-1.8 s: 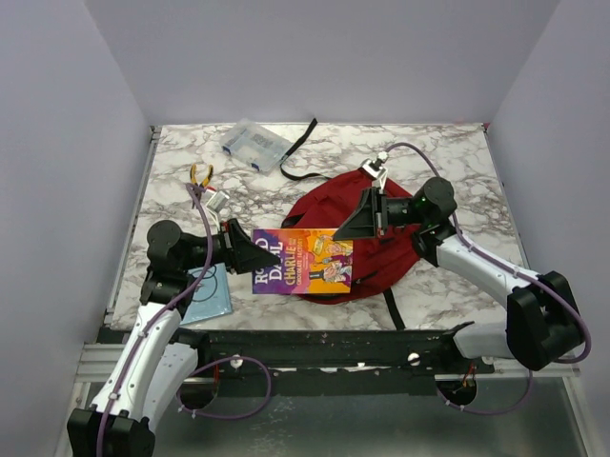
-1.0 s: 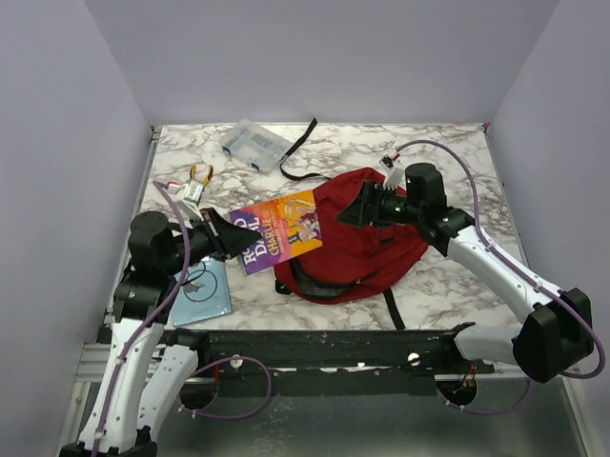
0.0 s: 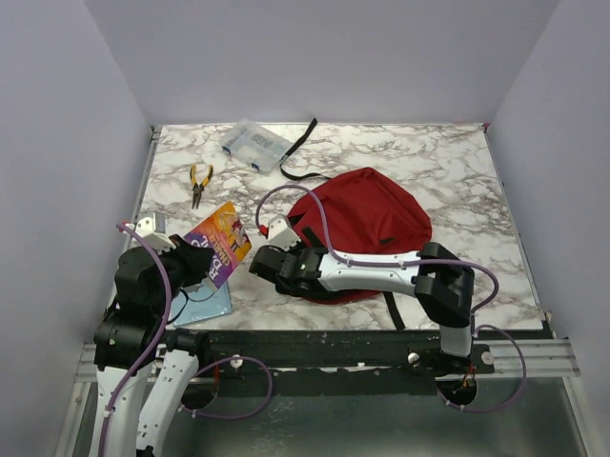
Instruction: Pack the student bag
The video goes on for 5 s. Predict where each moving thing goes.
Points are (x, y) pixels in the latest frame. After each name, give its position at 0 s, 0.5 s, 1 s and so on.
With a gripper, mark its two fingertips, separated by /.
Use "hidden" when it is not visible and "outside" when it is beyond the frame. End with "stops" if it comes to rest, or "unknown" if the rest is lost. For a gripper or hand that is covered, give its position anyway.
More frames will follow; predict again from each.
purple and orange Roald Dahl book: (217, 246) (227, 249) (249, 255) (274, 260) (303, 256) (332, 252) (355, 248) (353, 252) (351, 252) (359, 246) (360, 242)
robot's left gripper: (209, 250)/(212, 249) (219, 254)/(221, 253) (238, 258)/(239, 257) (256, 264)/(258, 264) (271, 261)/(271, 260) (306, 262)/(307, 260) (334, 247)/(335, 246) (326, 257)/(337, 240) (314, 262)/(327, 248) (329, 250)/(330, 250) (330, 238)/(331, 237)
robot's right gripper: (298, 261)/(320, 247) (316, 249)/(316, 249) (314, 245)/(314, 245) (316, 240)/(316, 240) (317, 234)/(317, 234) (314, 233)/(314, 233) (319, 231)/(319, 231) (325, 231)/(325, 231) stops

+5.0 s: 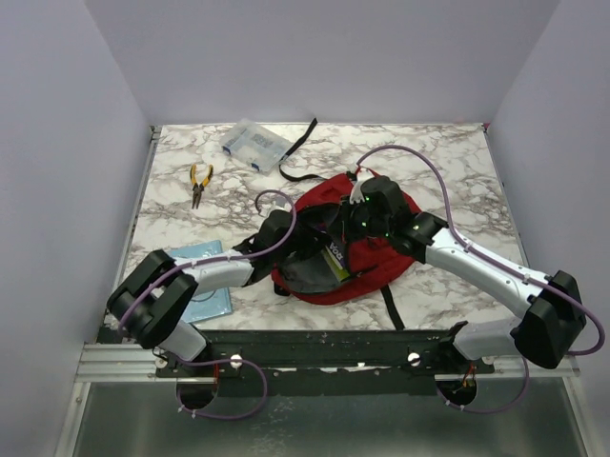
light blue book: (199, 283) (199, 283) (199, 283) (199, 283) (199, 283) (201, 281) (234, 278) (249, 280) (257, 280) (262, 278) (267, 275)
red backpack: (348, 238) (350, 236) (351, 235) (352, 235) (352, 235) (352, 235) (352, 235) (356, 235) (361, 233) (366, 231) (370, 228)
robot's left gripper: (331, 238)/(331, 238) (325, 248)/(340, 237) (283, 248)/(301, 241) (176, 248)/(198, 225) (165, 290)/(168, 258) (171, 279)/(172, 248) (213, 266)/(219, 237) (222, 273)/(229, 245) (230, 277)/(239, 252) (236, 279)/(244, 266) (256, 272)/(262, 262)
robot's right gripper: (327, 231)/(327, 231) (330, 229)/(330, 229) (328, 240)/(330, 239) (300, 248)/(321, 240) (300, 239)/(325, 228) (271, 231)/(294, 220) (235, 249)/(257, 240) (258, 274)/(276, 274) (263, 270)/(281, 269) (271, 266)/(283, 265) (265, 263)/(278, 259)

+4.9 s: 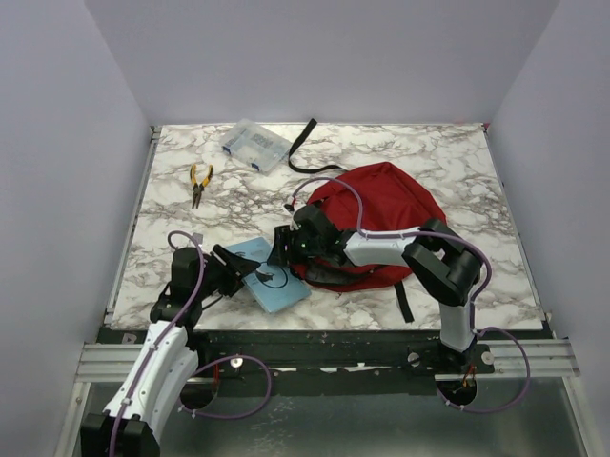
light blue book: (267, 275) (268, 275) (260, 262) (273, 251) (292, 265) (301, 270) (307, 257) (316, 235) (316, 234) (328, 225) (293, 214)
robot's left gripper: (253, 273)/(260, 263) (262, 274)/(263, 271) (253, 267)/(255, 265) (260, 246)/(262, 246) (279, 264)/(279, 266) (289, 266)/(289, 267) (286, 254)/(290, 259) (262, 251)/(269, 243) (302, 256)/(306, 248) (308, 245)/(308, 245) (285, 241)/(285, 241)
robot's right gripper: (267, 264)/(280, 261) (263, 262)/(276, 258) (262, 268)/(279, 261) (287, 251)/(308, 235) (321, 270)/(323, 259) (317, 274)/(313, 272) (312, 263)/(312, 264) (324, 234)/(323, 236) (317, 236)/(316, 237) (335, 229)/(335, 230) (335, 228)/(345, 237)

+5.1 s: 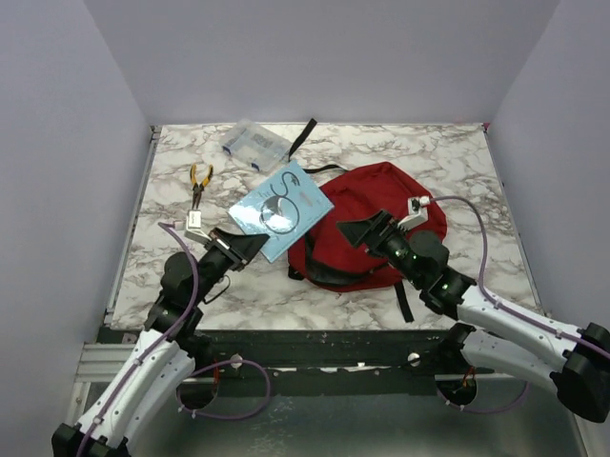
light blue book: (281, 210) (222, 221) (214, 229) (232, 242) (255, 246) (280, 248) (297, 254) (312, 246) (328, 237) (341, 232) (354, 229)
robot's left gripper: (268, 236)/(268, 235) (211, 241)/(213, 240) (209, 251)/(211, 250) (224, 261)/(226, 260) (265, 258)/(266, 258) (278, 262)/(279, 261) (276, 270)/(276, 269) (283, 264)/(283, 263) (308, 252)/(309, 251) (309, 240)/(310, 239) (309, 240)/(310, 239)
robot's right gripper: (338, 223)/(356, 230) (304, 262)/(333, 242) (326, 263)/(345, 240) (329, 237)/(329, 237) (342, 222)/(342, 222) (338, 220)/(338, 220) (340, 217)/(340, 217) (339, 218)/(339, 218) (335, 221)/(335, 221) (337, 222)/(337, 222) (332, 224)/(332, 224)

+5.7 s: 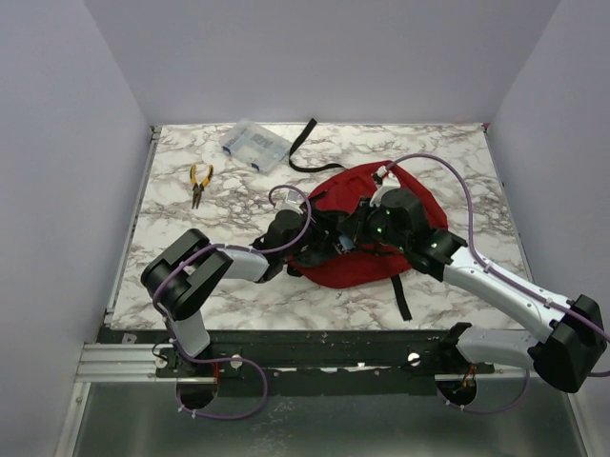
light blue book: (371, 225) (371, 225) (372, 226) (373, 227) hidden hidden hidden (366, 233) (364, 237) hidden hidden
red backpack: (369, 225) (370, 225) (371, 224) (373, 224) (372, 224) (371, 224) (371, 224) (366, 227) (361, 231) stops
robot's left gripper: (346, 227)/(347, 226) (339, 239)/(346, 229) (338, 244)/(338, 244) (336, 248)/(341, 241) (318, 269)/(324, 262) (327, 262)/(334, 257) (339, 254)/(345, 250) (346, 248)/(346, 248) (348, 252)/(348, 252) (333, 270)/(337, 266) (325, 275)/(331, 273)
robot's right gripper: (338, 226)/(339, 226) (338, 228)/(339, 228) (336, 230)/(337, 230) (333, 238)/(342, 237) (318, 252)/(341, 247) (355, 226)/(382, 227) (389, 238)/(408, 244) (389, 245)/(399, 248) (376, 254)/(385, 256) (378, 262)/(378, 262) (384, 256)/(384, 256)

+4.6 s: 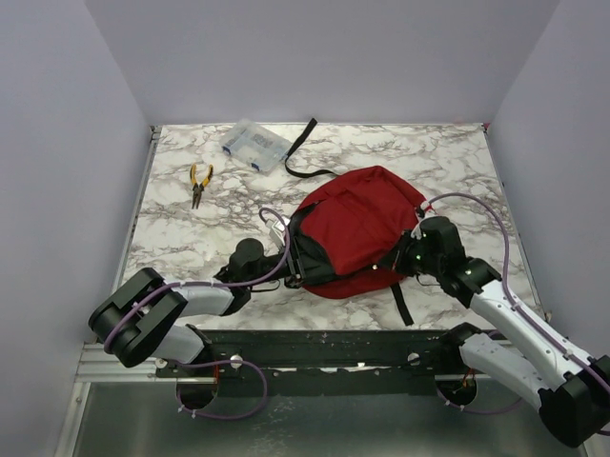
robot's left gripper: (330, 273)/(334, 269) (322, 276)/(328, 275) (325, 294)/(330, 304) (343, 284)/(354, 298) (353, 295)/(370, 297) (355, 290)/(370, 289) (366, 286)/(367, 286) (373, 291)/(373, 291) (380, 297)/(380, 297) (381, 296)/(381, 296) (374, 297)/(374, 297)
robot's right gripper: (380, 261)/(380, 261) (382, 257)/(382, 257) (361, 273)/(362, 273) (371, 253)/(388, 258) (391, 245)/(412, 257) (389, 249)/(409, 262) (387, 254)/(405, 267) (374, 273)/(390, 289) (374, 273)/(385, 290) (374, 267)/(381, 284) (377, 272)/(377, 272)

